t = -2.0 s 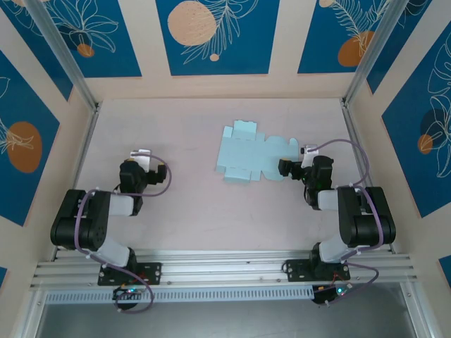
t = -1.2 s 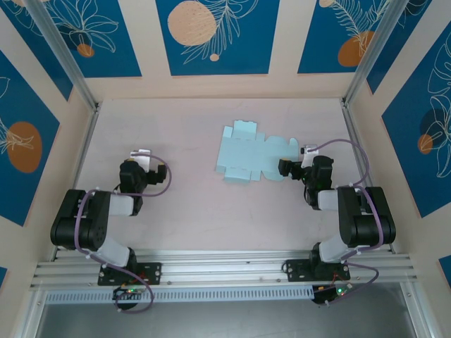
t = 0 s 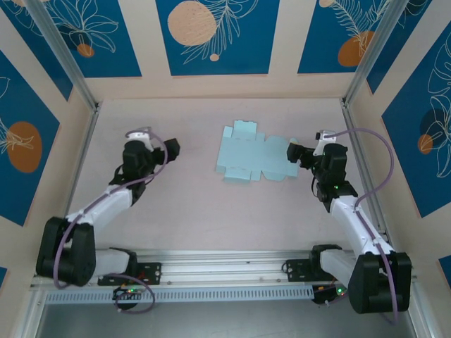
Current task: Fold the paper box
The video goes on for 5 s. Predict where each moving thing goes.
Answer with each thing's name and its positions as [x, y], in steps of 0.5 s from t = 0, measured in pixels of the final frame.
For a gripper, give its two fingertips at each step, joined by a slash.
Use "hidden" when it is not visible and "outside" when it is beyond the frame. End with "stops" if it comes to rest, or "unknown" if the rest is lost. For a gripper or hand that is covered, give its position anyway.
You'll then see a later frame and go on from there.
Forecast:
light blue paper box: [254, 153] [254, 153] [255, 152] [257, 152] [258, 151] [253, 141] [246, 127] [239, 114] [230, 129] [216, 130] [206, 132]
robot's left gripper: [153, 146]/[174, 141] [198, 151]/[216, 146] [211, 168]/[226, 163] [215, 169]/[225, 164] [224, 171]/[226, 170] [218, 153]/[218, 153] [207, 148]/[207, 148] [203, 105]/[203, 105] [203, 105]/[203, 105] [196, 101]/[196, 101] [192, 106]/[192, 106]
robot's right gripper: [294, 144]/[319, 147] [297, 151]/[322, 159] [286, 154]/[309, 162] [259, 148]/[281, 153] [257, 149]/[279, 154] [256, 147]/[278, 150] [253, 137]/[274, 140] [254, 104]/[274, 97] [259, 124]/[281, 109] [242, 135]/[263, 122] [217, 139]/[235, 123]

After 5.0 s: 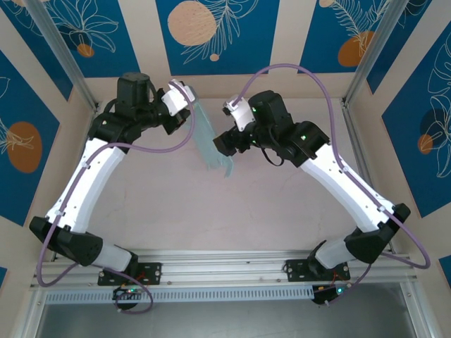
light blue paper box: [206, 132] [211, 132] [216, 141] [220, 148] [220, 146] [219, 144] [222, 141] [234, 140] [236, 158] [238, 167] [240, 174]
robot's left gripper: [193, 106]/[193, 106] [192, 107]/[192, 107] [187, 104]/[196, 122] [200, 105]/[206, 130] [213, 111]/[213, 129] [210, 124]/[210, 126] [214, 118]/[214, 118] [219, 109]/[219, 109] [224, 131]/[224, 131] [214, 149]/[214, 149] [223, 154]/[224, 154]
robot's right gripper: [217, 139]/[235, 124] [214, 139]/[225, 129] [226, 133]/[227, 133] [232, 141]/[232, 141] [228, 142]/[228, 142] [228, 139]/[228, 138] [226, 141]/[238, 123] [270, 121]/[298, 109] [275, 119]/[302, 120] [267, 127]/[288, 134] [253, 136]/[272, 142]

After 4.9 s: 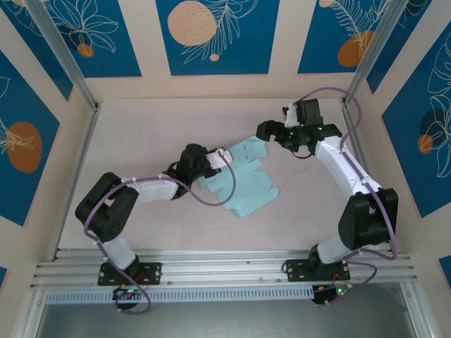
light blue paper box: [240, 175] [243, 170] [241, 170] [242, 169] [242, 168] [243, 168] [244, 167] [242, 164] [240, 159] stops
robot's left gripper: [221, 153]/[221, 153] [226, 150]/[226, 151] [225, 151]/[225, 151] [226, 149]/[226, 149] [226, 149]/[226, 149] [226, 150]/[226, 150] [227, 148]/[227, 148] [220, 145]/[220, 145] [216, 140]/[216, 140] stops
robot's right gripper: [258, 134]/[278, 141] [242, 128]/[260, 133] [238, 135]/[251, 140] [236, 138]/[249, 143] [244, 129]/[259, 135] [236, 137]/[250, 142] [238, 137]/[250, 141] [261, 140]/[271, 146] [256, 145]/[265, 150] [253, 140]/[261, 145] [250, 141]/[257, 145]

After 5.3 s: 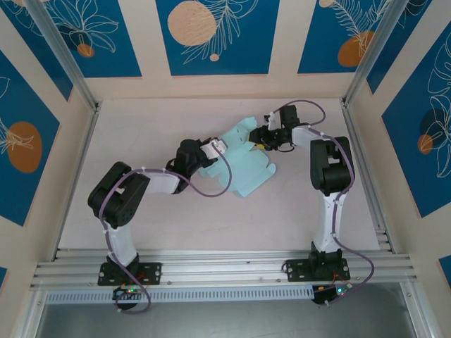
robot's left gripper: [215, 141]/[215, 141] [215, 137]/[216, 137] [220, 142]/[220, 142] [222, 141]/[222, 141] stops
robot's right gripper: [247, 140]/[253, 143] [242, 141]/[247, 144] [242, 148]/[246, 151] [256, 134]/[262, 139] [271, 116]/[275, 120] [253, 131]/[257, 134] [253, 139]/[257, 142] [252, 140]/[256, 143] [249, 145]/[254, 147] [247, 142]/[253, 144] [243, 139]/[249, 140]

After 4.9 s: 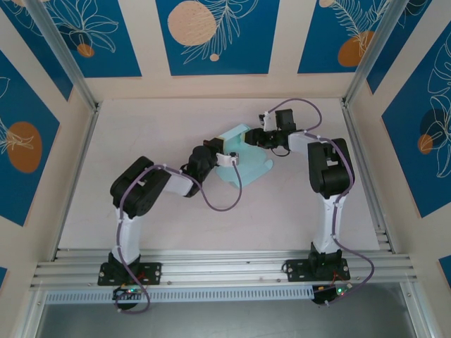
light blue paper box: [237, 155] [236, 153] [235, 151] [232, 156] [229, 162] [225, 168] [222, 169] stops
robot's left gripper: [224, 140]/[224, 140] [222, 139]/[222, 139] [221, 135]/[221, 135] [213, 119]/[225, 139] [157, 121]/[187, 129] [155, 140]/[178, 136] [172, 149]/[192, 144] [180, 153]/[198, 149] [181, 153]/[201, 147] [173, 172]/[191, 166] [189, 172]/[206, 165]
robot's right gripper: [243, 139]/[250, 140] [241, 135]/[249, 136] [241, 133]/[243, 133] [243, 138]/[245, 138] [248, 141]/[249, 141] [245, 151]/[246, 151] [243, 152]/[244, 152] [243, 152]/[244, 152] [243, 153]/[244, 152] stops

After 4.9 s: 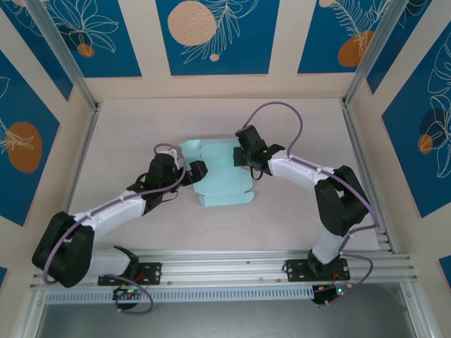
robot's left gripper: [187, 173]/[204, 166] [190, 172]/[207, 164] [200, 163]/[216, 158] [200, 158]/[217, 156] [154, 146]/[173, 142] [161, 155]/[171, 152] [181, 158]/[189, 158] [192, 160]/[198, 161] [193, 165]/[199, 167] [190, 161]/[197, 163] [183, 152]/[197, 156]

